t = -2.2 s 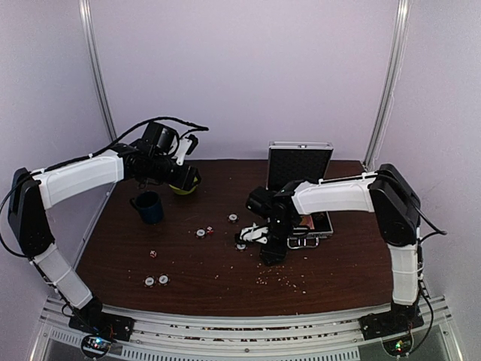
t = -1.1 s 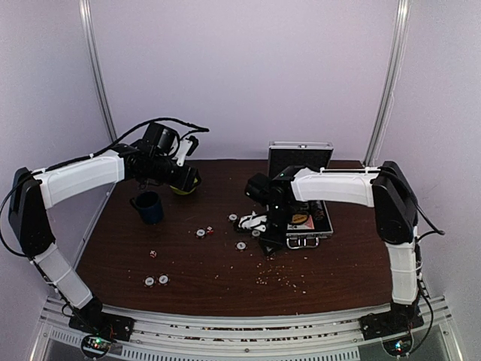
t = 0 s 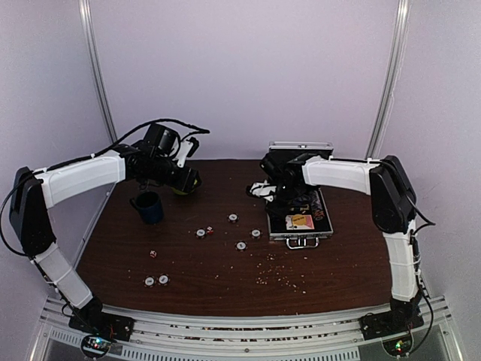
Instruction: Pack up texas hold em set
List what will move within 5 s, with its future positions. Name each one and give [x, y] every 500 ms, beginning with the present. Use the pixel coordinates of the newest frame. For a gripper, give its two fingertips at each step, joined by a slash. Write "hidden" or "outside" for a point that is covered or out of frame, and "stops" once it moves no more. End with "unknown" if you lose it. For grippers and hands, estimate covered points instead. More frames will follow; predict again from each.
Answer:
left gripper: [187, 193]/[193, 189] [187, 193]/[193, 189] [186, 193]/[193, 189] [184, 194]/[191, 191] [162, 226]/[171, 229] [146, 247]/[160, 253] [149, 255]/[158, 259] [155, 251]/[161, 253] [238, 218]/[243, 218] [269, 208]/[273, 207] [280, 211]/[285, 208]
right gripper: [274, 219]/[269, 212] [275, 220]/[269, 213] [277, 219]/[271, 210] [282, 212]/[276, 204] [301, 228]/[293, 221] [302, 225]/[291, 220] [302, 226]/[291, 221] [302, 226]/[291, 221] [332, 210]/[321, 203] [337, 210]/[325, 202] [336, 212]/[325, 203]

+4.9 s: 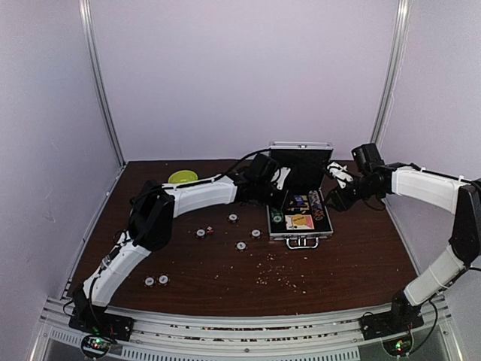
left gripper: [280, 211]/[284, 208] [282, 211]/[287, 208] [247, 214]/[255, 212] [224, 219]/[233, 219] [211, 226]/[219, 228] [206, 230]/[215, 233] [210, 232]/[217, 234] [212, 233]/[218, 235] [213, 233]/[219, 234] [230, 228]/[235, 228] [255, 221]/[259, 220]

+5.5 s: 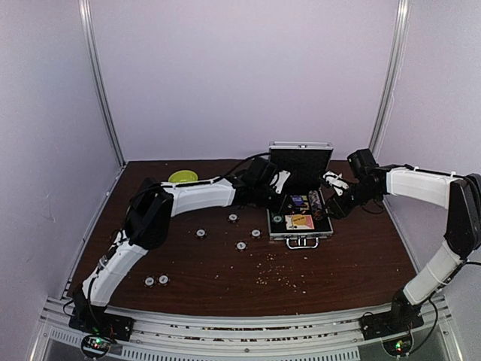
left gripper: [280, 214]/[284, 212] [280, 215]/[286, 212] [274, 218]/[283, 214] [250, 221]/[260, 218] [240, 233]/[251, 230] [242, 234]/[253, 232] [247, 238]/[257, 236] [250, 241]/[261, 239] [250, 241]/[261, 239] [250, 240]/[260, 238] [246, 238]/[257, 235]

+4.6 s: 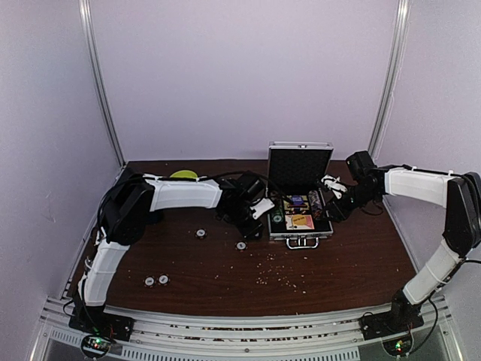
black and white poker chip: [256, 234] [251, 232] [241, 243] stops
left gripper: [250, 240]/[260, 238] [245, 237]/[256, 235] [235, 248]/[245, 246] [234, 249]/[245, 247] [235, 249]/[245, 248] [235, 251]/[246, 249] [234, 249]/[246, 246] [221, 243]/[235, 239] [198, 226]/[211, 222] [180, 206]/[193, 200] [173, 204]/[186, 199]
right gripper: [334, 222]/[322, 215] [334, 223]/[322, 216] [334, 223]/[322, 217] [333, 224]/[321, 217] [333, 224]/[321, 217] [332, 225]/[320, 218] [331, 223]/[319, 217] [321, 220]/[309, 214] [289, 227]/[280, 220] [255, 240]/[248, 232] [243, 249]/[237, 240]

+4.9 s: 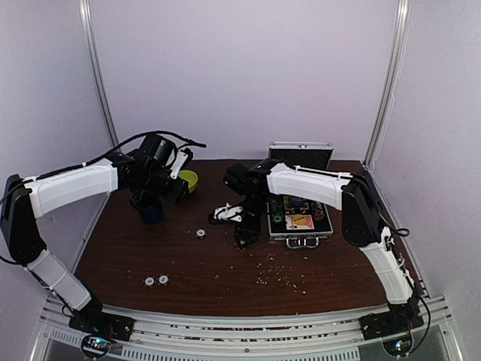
black and white poker chip: [240, 246] hidden hidden hidden hidden hidden [278, 246] [275, 250] stops
right gripper: [243, 247]/[236, 238] [244, 255]/[239, 245] [241, 253]/[238, 244] [242, 251]/[238, 243] [247, 248]/[244, 241] [278, 235]/[273, 229] [304, 225]/[298, 219] [307, 229]/[298, 224] [291, 248]/[283, 241] [280, 253]/[273, 246] [277, 257]/[271, 249]

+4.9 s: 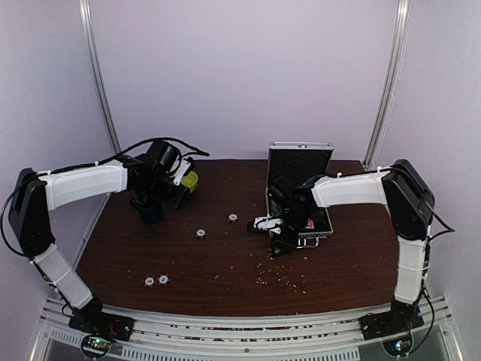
right gripper: [277, 257]/[271, 249] [276, 258]/[271, 250] [275, 257]/[270, 249] [274, 257]/[268, 249] [278, 252]/[273, 245] [313, 229]/[305, 222] [298, 245]/[291, 239] [286, 258]/[280, 250] [282, 259]/[276, 251] [282, 262]/[277, 254] [286, 265]/[281, 257]

